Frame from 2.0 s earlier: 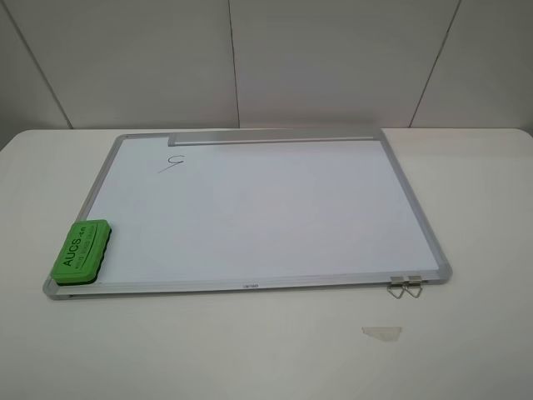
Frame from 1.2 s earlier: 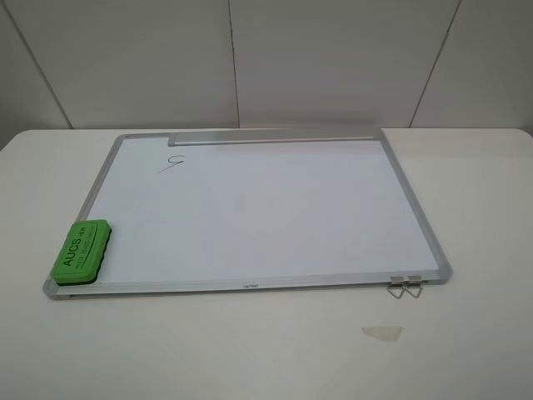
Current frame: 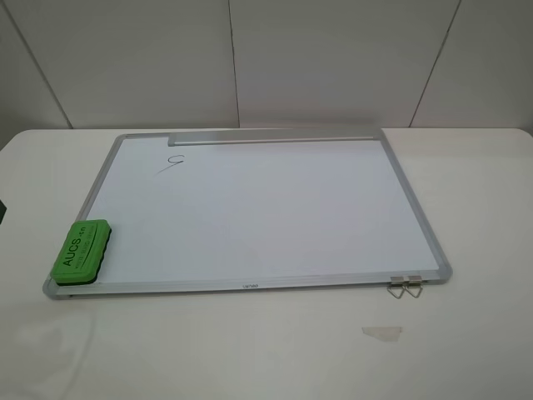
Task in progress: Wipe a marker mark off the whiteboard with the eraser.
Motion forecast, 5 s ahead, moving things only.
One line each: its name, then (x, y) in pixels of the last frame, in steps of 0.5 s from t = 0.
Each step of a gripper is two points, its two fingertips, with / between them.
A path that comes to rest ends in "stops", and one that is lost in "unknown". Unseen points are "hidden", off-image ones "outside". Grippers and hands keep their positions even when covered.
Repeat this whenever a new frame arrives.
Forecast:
green whiteboard eraser: (82, 252) (82, 252) (82, 252) (82, 252) (82, 252) (82, 252) (82, 252) (70, 212) (86, 167) (114, 135) (169, 153)
black robot gripper: outside outside outside (53, 259)/(105, 250) (55, 260)/(106, 251) (59, 260)/(105, 252) (60, 260)/(105, 253) (45, 219)/(93, 212) (64, 172)/(108, 168) (94, 137)/(133, 136) (155, 153)/(183, 156)

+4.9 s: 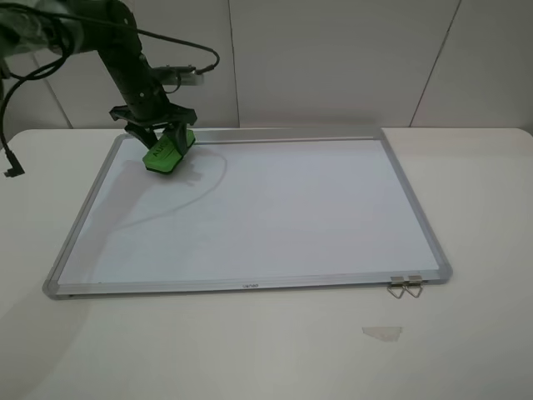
green whiteboard eraser: (169, 151) (169, 165) (153, 164) (153, 164) (181, 169) (189, 170) (168, 154) (146, 133) (109, 157) (78, 219) (83, 236)
black robot gripper: (155, 151)/(183, 153) (154, 164)/(183, 169) (137, 164)/(168, 168) (137, 165)/(168, 168) (165, 170)/(197, 174) (172, 170)/(204, 175) (151, 156)/(184, 159) (128, 136)/(163, 137) (89, 162)/(131, 159) (54, 226)/(103, 220) (61, 244)/(106, 238)

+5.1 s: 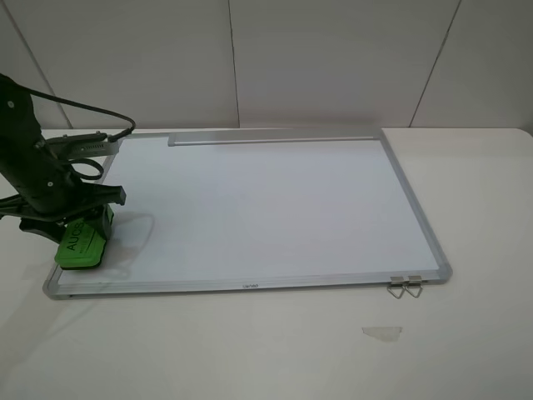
green whiteboard eraser: (84, 237) (86, 249) stops
black robot gripper: (62, 244)/(107, 238) (63, 256)/(109, 253) (53, 265)/(105, 261) (2, 253)/(48, 261) outside outside outside outside outside outside outside

